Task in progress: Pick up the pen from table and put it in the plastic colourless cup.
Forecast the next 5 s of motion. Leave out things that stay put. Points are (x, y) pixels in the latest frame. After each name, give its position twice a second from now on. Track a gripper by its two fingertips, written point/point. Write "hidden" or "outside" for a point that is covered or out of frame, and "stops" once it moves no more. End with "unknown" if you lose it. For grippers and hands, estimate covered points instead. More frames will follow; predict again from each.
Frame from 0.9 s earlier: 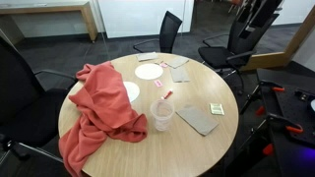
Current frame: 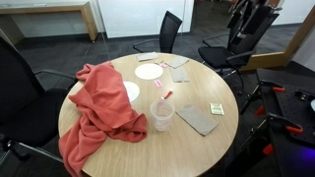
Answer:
gripper: (229, 28)/(233, 42) (207, 44)/(216, 57) (189, 63)/(201, 76) (181, 71)/(193, 83) (179, 73)/(191, 84) (170, 79)/(183, 87) (163, 86)/(177, 93) (158, 90)/(170, 98) (155, 92)/(167, 100) (157, 96)/(164, 100) (158, 97)/(160, 99)

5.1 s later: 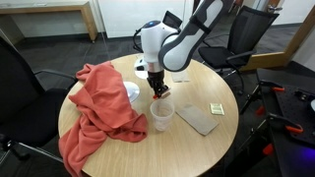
red marker pen: (162, 93) (156, 80) (154, 73) (152, 70) (152, 69) (156, 70) (162, 71) (165, 79) (165, 89) (165, 95) (164, 98)
gripper: (157, 95)/(159, 97) (150, 81)/(153, 83) (148, 73)/(150, 75) (147, 70)/(150, 72) (145, 70)/(148, 71) (150, 71)/(154, 72) (158, 69)/(163, 69) (162, 78)/(167, 78) (164, 92)/(169, 92) (162, 95)/(167, 95) (162, 98)/(167, 98)

